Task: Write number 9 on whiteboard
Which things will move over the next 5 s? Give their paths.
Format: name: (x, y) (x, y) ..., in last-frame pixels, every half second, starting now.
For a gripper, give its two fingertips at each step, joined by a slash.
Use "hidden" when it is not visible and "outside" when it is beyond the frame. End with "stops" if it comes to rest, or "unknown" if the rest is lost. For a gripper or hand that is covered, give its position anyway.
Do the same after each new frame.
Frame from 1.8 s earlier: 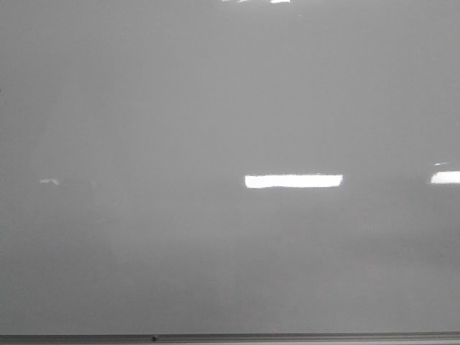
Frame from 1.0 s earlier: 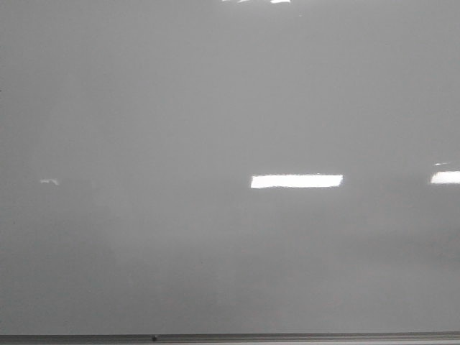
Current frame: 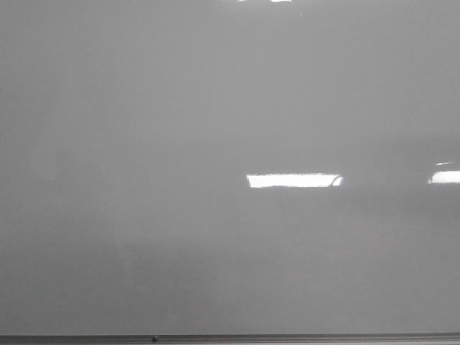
black-tipped whiteboard marker with taped red piece: hidden hidden hidden hidden hidden hidden hidden (19, 70) (115, 60) (135, 59) (134, 60)
robot's left gripper: outside outside outside outside outside outside outside outside/(8, 184) (147, 207)/(143, 220) (155, 216)/(150, 230) (155, 216)/(150, 230)
robot's right gripper: outside outside outside outside outside outside outside outside outside outside (108, 4)/(144, 24)

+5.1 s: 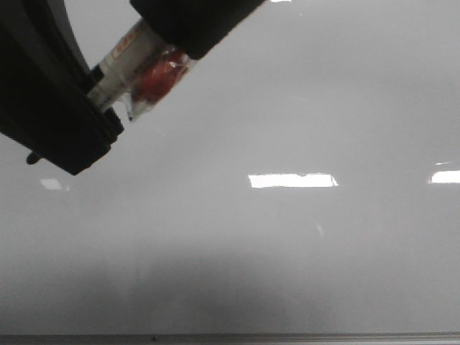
black-tipped whiteboard marker with taped red piece: (134, 60) (175, 60) (272, 56) (266, 60) (260, 64) (254, 68) (235, 65) (215, 63) (133, 72) (80, 82) (80, 81)
robot's left gripper: (155, 217)/(150, 231) (180, 153)/(172, 218) (20, 138)/(19, 143) outside outside outside outside outside (105, 166)/(87, 214) (112, 188)/(107, 205) (114, 184)/(109, 198)
robot's right gripper: (117, 12)/(139, 24) (168, 20)/(184, 28) (285, 27)/(297, 31) (253, 48)/(267, 51) (213, 108)/(226, 110) (253, 59)/(266, 61) (243, 176)/(255, 176) (223, 44)/(230, 41) (87, 47)/(101, 38) (76, 52)/(91, 42) (47, 33)/(83, 20)

